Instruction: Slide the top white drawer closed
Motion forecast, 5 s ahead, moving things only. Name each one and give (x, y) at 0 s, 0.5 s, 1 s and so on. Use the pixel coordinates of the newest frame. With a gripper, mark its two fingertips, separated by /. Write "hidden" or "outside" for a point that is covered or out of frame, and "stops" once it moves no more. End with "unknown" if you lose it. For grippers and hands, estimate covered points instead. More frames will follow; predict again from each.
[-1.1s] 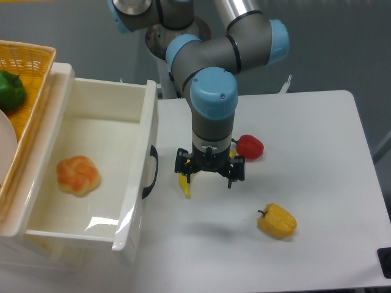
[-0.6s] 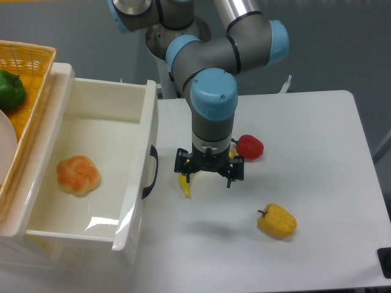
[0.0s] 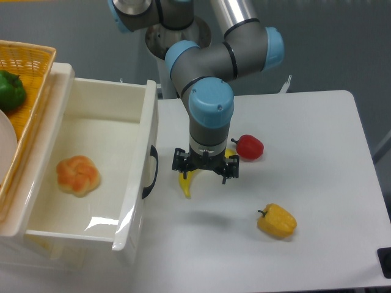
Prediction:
top white drawer: (93, 164) (93, 164) (93, 164) (93, 164) (93, 164) (86, 161) (75, 163) (62, 162) (51, 161) (42, 160) (38, 159)
golden bread roll: (78, 175) (78, 175) (78, 175) (78, 175) (78, 175) (70, 173) (59, 173) (45, 172) (32, 170) hidden hidden
gripper: (223, 180)/(187, 176) (221, 180)/(187, 176) (211, 185)/(178, 182) (208, 185)/(174, 181) (203, 185)/(169, 181) (196, 184)/(162, 179) (184, 187)/(149, 179) (170, 187)/(135, 178) (156, 187)/(122, 176) (146, 186)/(112, 174) (138, 187)/(105, 175)

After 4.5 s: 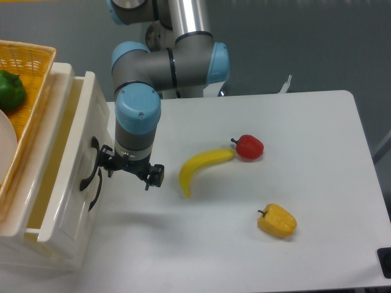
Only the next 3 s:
top white drawer: (42, 160) (38, 159) (34, 159) stops
gripper: (146, 186)/(112, 174) (138, 187)/(105, 175) (133, 187)/(100, 173) (135, 188)/(101, 174) (166, 193)/(133, 178) (225, 190)/(193, 174) (275, 176)/(246, 156)

